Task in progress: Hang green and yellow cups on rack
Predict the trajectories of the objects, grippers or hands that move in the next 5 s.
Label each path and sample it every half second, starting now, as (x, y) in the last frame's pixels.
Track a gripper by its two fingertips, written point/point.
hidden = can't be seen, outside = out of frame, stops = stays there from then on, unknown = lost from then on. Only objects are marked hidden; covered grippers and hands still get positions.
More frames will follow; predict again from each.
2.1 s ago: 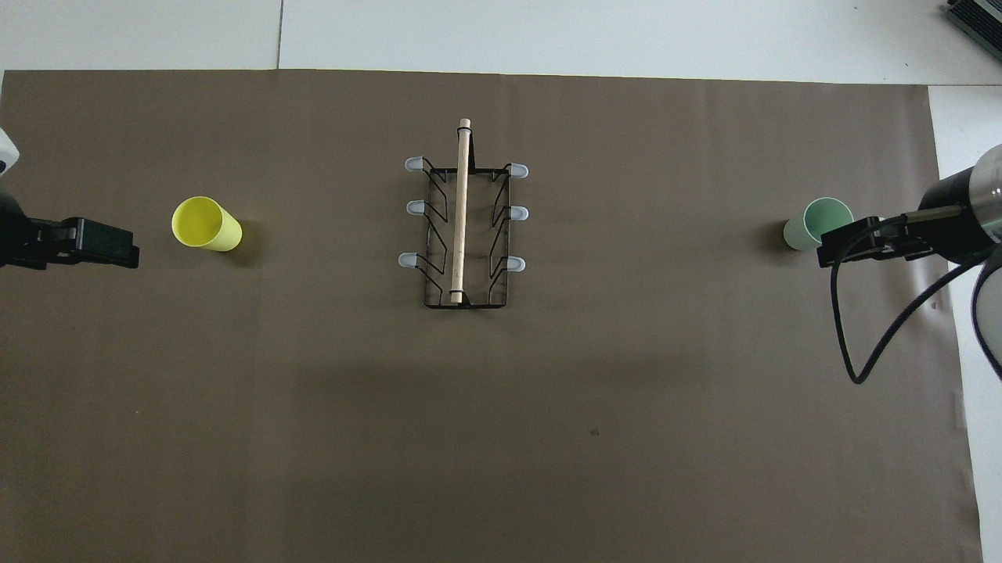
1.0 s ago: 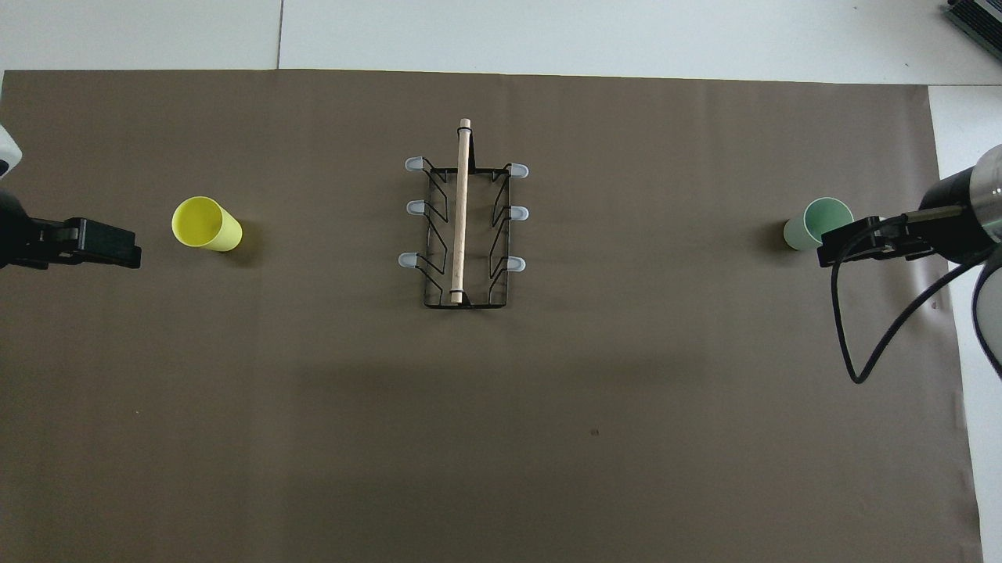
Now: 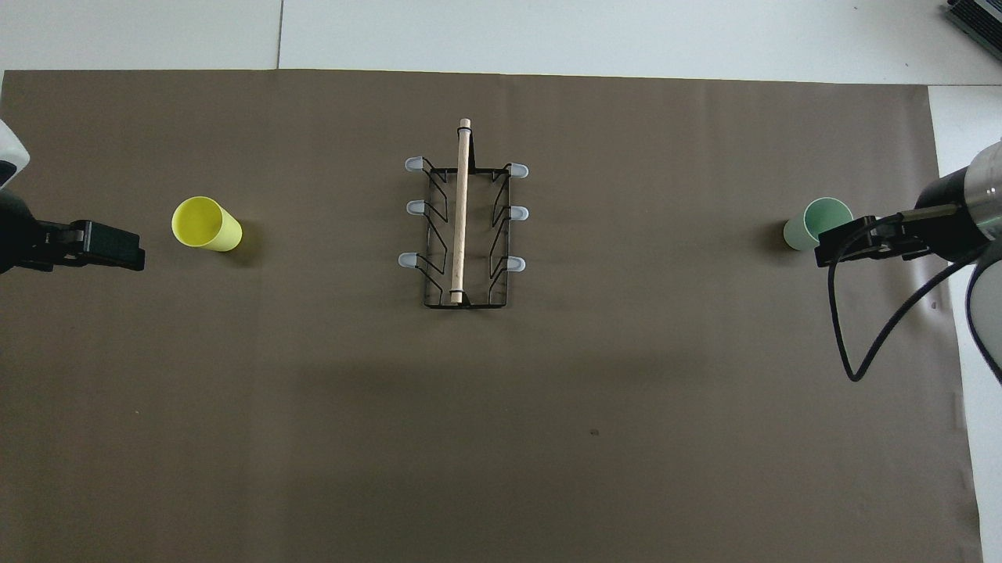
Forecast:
robot's left gripper: (136, 260)/(49, 262) (118, 247)/(35, 255) (114, 217)/(52, 246) (128, 195)/(110, 257) (106, 191)/(118, 249) (118, 219)/(145, 266) (150, 232)/(182, 278) (165, 225)/(200, 269) (172, 219)/(209, 261) (181, 215)/(219, 255) (188, 215)/(226, 254)
robot's right gripper: (904, 251)/(823, 257) (906, 251)/(825, 257) (908, 246)/(827, 255) (916, 231)/(835, 256) (945, 208)/(892, 272) (848, 198)/(839, 266) (802, 204)/(809, 264) (767, 214)/(781, 268) (771, 214)/(792, 263) (794, 210)/(818, 259) (812, 209)/(836, 257)

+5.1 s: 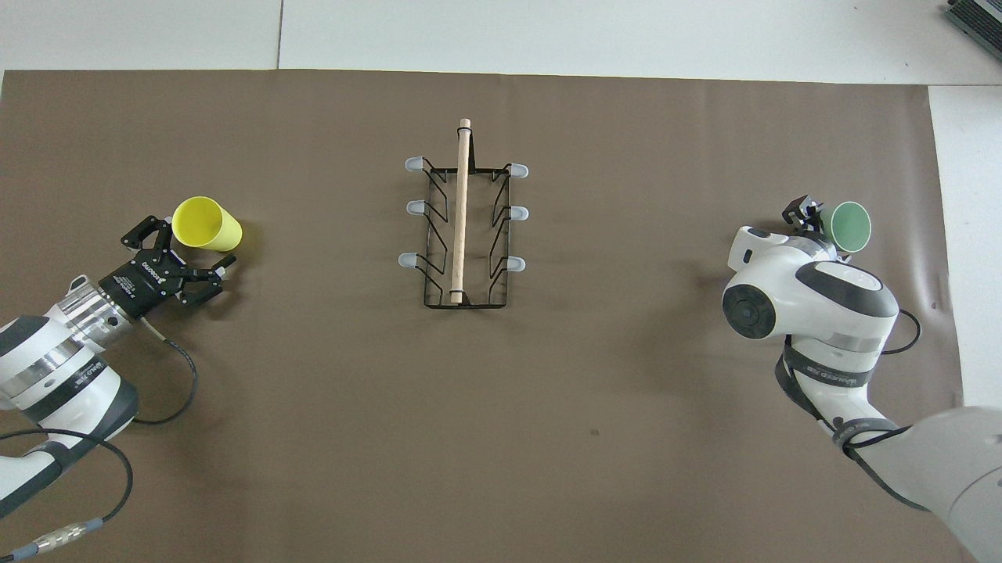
yellow cup: (207, 224) (207, 224) (207, 223) (209, 223) (205, 218) (184, 205) (156, 190) (115, 177) (101, 178) (117, 176) (139, 178)
green cup: (841, 228) (849, 228) (840, 227) (825, 224) (698, 224) (654, 211) (595, 196) (531, 187) (525, 202) (505, 230) (507, 258)
robot's left gripper: (191, 214)/(230, 253) (197, 209)/(236, 247) (200, 204)/(240, 242) (206, 200)/(245, 238) (208, 197)/(238, 225) (182, 175)/(211, 207) (152, 158)/(174, 198) (118, 151)/(128, 196) (107, 146)/(105, 191) (123, 144)/(110, 187) (147, 146)/(126, 187)
robot's right gripper: (823, 207)/(847, 254) (830, 210)/(848, 244) (825, 208)/(837, 245) (798, 203)/(795, 245) (720, 206)/(704, 246) (647, 194)/(620, 228) (588, 173)/(554, 199) (545, 177)/(508, 197) (531, 192)/(495, 215) (506, 218)/(471, 242) (512, 243)/(479, 267)

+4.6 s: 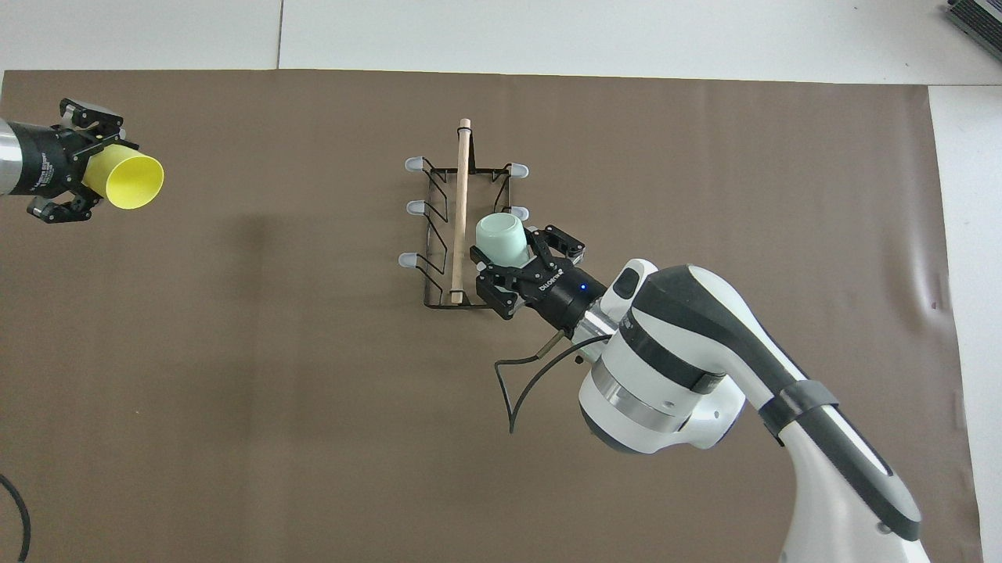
yellow cup: (124, 177) (142, 178) (185, 190) hidden hidden (261, 206) (340, 246) (353, 254) (365, 259) (377, 262) (389, 262)
green cup: (503, 241) (508, 262) (501, 275) (505, 273) stops
robot's left gripper: (130, 145)/(115, 188) (153, 147)/(131, 187) (196, 164)/(166, 203) (246, 185)/(212, 224) (265, 189)/(235, 231) (296, 202)/(271, 245) (340, 224)/(323, 269) (355, 230)/(342, 275) (366, 234)/(352, 278) (379, 239)/(365, 283) (385, 235)/(371, 278)
robot's right gripper: (507, 225)/(473, 249) (511, 249)/(478, 274) (522, 258)/(482, 289) (544, 258)/(498, 290) (594, 229)/(542, 267) (644, 183)/(593, 229) (662, 157)/(629, 220) (759, 171)/(742, 240) (845, 217)/(828, 284) (839, 266)/(804, 320) (848, 304)/(789, 335)

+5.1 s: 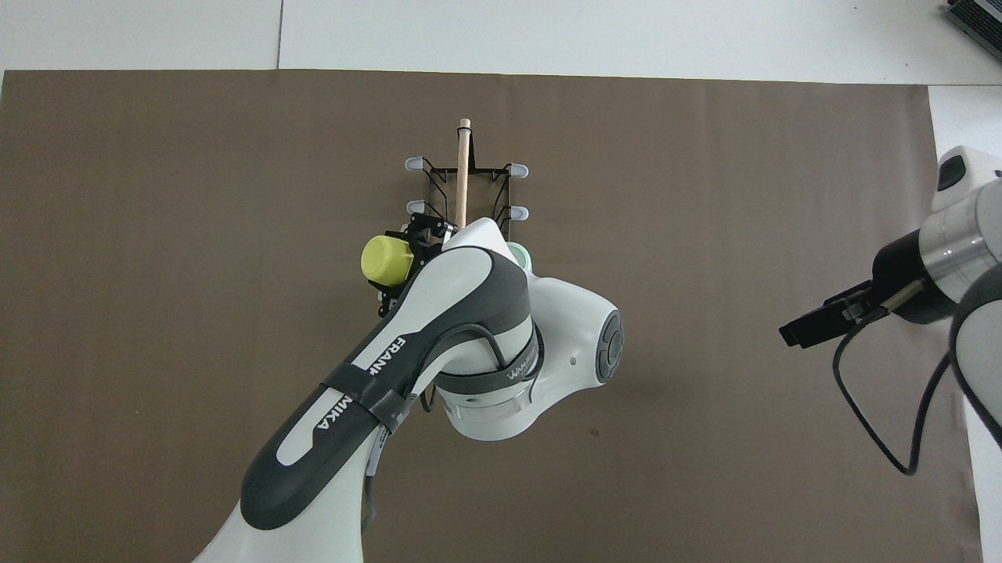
yellow cup: (391, 261) (413, 261) (412, 265) hidden (412, 266) stops
robot's left gripper: (388, 234)/(374, 278) (397, 227)/(377, 286) (395, 214)/(374, 277) (351, 163)/(331, 230) (252, 120)/(224, 191) (195, 103)/(156, 168) (171, 109)/(116, 162) (177, 142)/(105, 173) (159, 208)/(74, 216) (122, 277)/(31, 274) (133, 282)/(46, 282)
robot's right gripper: (848, 305)/(788, 335) (851, 305)/(789, 335) (889, 277)/(812, 293) (892, 277)/(815, 290) (895, 276)/(818, 288) (894, 276)/(817, 288) (895, 273)/(818, 286) (902, 270)/(823, 283) (912, 279)/(832, 291) stops

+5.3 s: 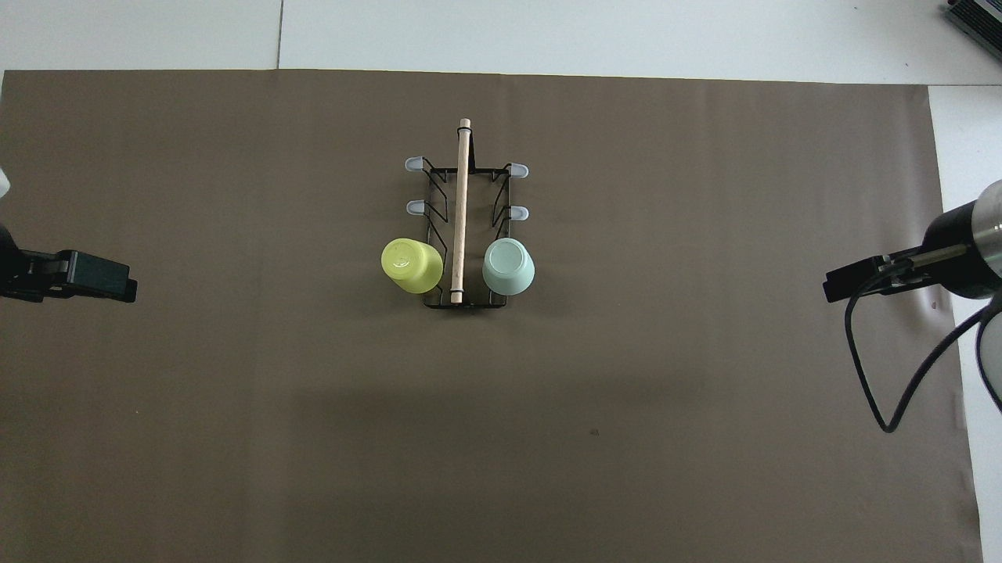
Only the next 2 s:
robot's left gripper: (127, 291)/(40, 292) (123, 296)/(35, 296) (108, 294)/(19, 298) (119, 295)/(31, 297) (120, 295)/(31, 296)

